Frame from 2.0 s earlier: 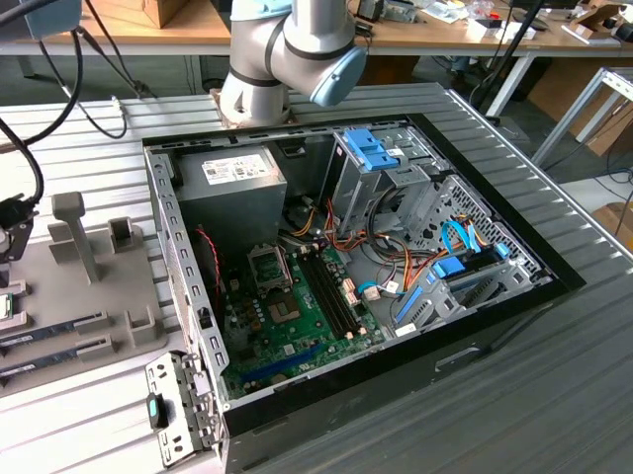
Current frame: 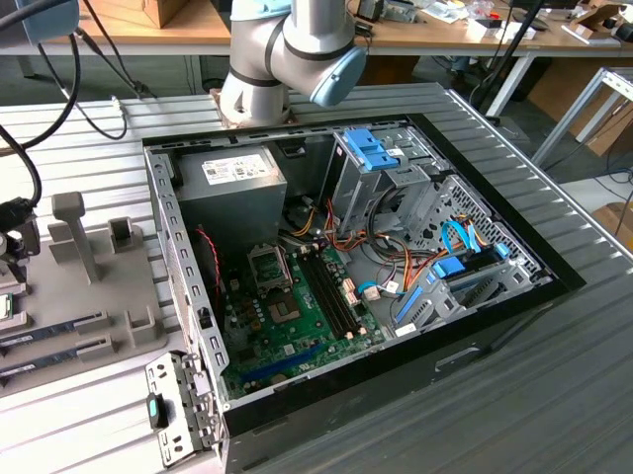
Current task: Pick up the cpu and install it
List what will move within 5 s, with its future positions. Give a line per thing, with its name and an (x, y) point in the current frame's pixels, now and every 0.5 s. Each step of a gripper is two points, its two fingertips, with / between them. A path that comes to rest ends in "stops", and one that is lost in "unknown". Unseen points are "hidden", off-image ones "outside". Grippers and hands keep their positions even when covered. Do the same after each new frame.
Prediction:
gripper: (20, 277)/outside (20, 278)/outside (20, 281)/outside (21, 283)/outside (22, 285)/outside (23, 288)/outside (25, 291)/outside (26, 293)/outside (27, 296)/outside stops

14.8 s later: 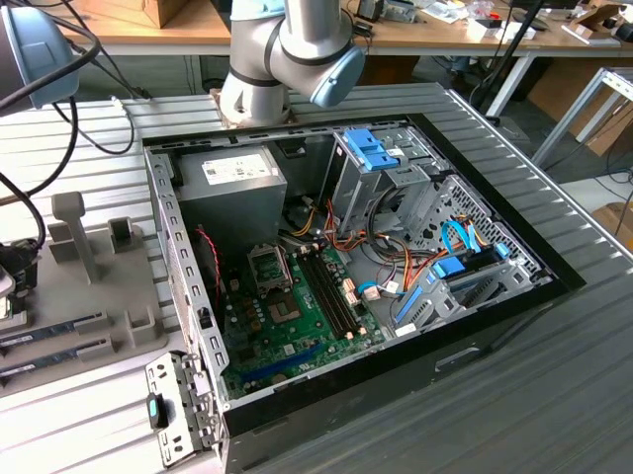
gripper: (18, 307)/outside (17, 307)/outside (16, 307)/outside (16, 306)/outside (12, 307)/outside (12, 307)/outside (12, 307)/outside (12, 307)/outside (10, 305)/outside (8, 302)/outside (6, 300)/outside

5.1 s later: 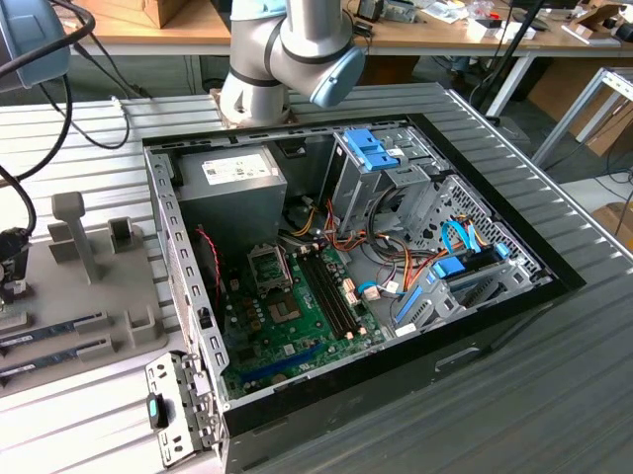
gripper: (6, 300)/outside (4, 298)/outside (2, 295)/outside outside outside outside outside outside outside outside outside

